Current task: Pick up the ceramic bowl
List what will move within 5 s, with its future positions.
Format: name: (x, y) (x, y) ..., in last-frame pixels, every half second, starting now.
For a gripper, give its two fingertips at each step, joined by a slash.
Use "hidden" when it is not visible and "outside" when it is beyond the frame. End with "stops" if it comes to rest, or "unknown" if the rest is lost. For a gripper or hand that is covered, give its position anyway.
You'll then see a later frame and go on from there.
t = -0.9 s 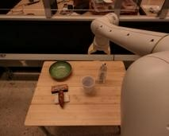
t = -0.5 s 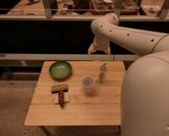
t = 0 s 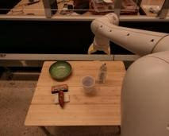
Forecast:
robot's right gripper: (107, 54)/(89, 54) (107, 54)/(89, 54) (107, 54)/(89, 54) (107, 54)/(89, 54) (107, 54)/(89, 54) (106, 55)/(88, 54) (94, 62)/(79, 58) (92, 62)/(79, 58) (82, 66)/(69, 61) (80, 68)/(67, 64) (77, 68)/(68, 65)

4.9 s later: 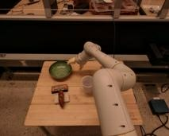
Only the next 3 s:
green ceramic bowl: (60, 70) (60, 70) (60, 70) (60, 69) (59, 68) (58, 67) (55, 63)
robot's right gripper: (78, 68)/(68, 64) (76, 68)/(68, 65) (74, 69)/(66, 66) (73, 71)/(65, 68) (70, 71)/(67, 70) (69, 68)/(66, 67) (67, 64)/(64, 63)

